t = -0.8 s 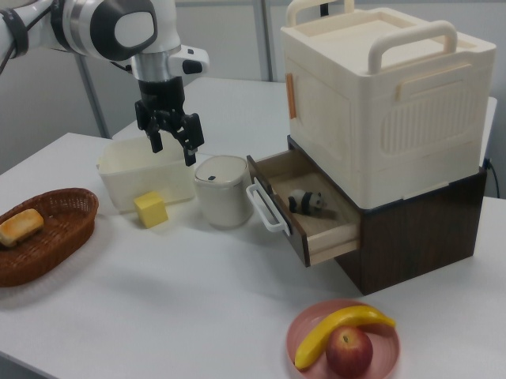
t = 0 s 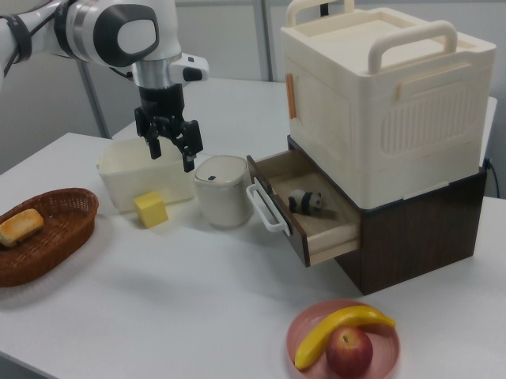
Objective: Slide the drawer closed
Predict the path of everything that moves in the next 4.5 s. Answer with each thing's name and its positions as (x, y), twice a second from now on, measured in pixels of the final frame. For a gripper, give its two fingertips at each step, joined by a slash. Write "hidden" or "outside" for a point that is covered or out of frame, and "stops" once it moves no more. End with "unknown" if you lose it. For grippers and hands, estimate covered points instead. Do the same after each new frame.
wooden drawer with white handle: (302, 207) (302, 207) (302, 207) (302, 207) (302, 207) (307, 205) (317, 202) (327, 200) (338, 197) (348, 195)
toy panda: (306, 202) (306, 202) (306, 202) (306, 202) (306, 202) (310, 201) (319, 198) hidden hidden hidden
black robot gripper: (156, 158)/(189, 171) (157, 158)/(190, 171) (158, 159)/(192, 171) (165, 164)/(191, 178) (176, 174)/(189, 190) (203, 184)/(211, 202) (249, 195)/(257, 214) (266, 193)/(270, 211) (268, 185)/(266, 202) (270, 177)/(263, 193)

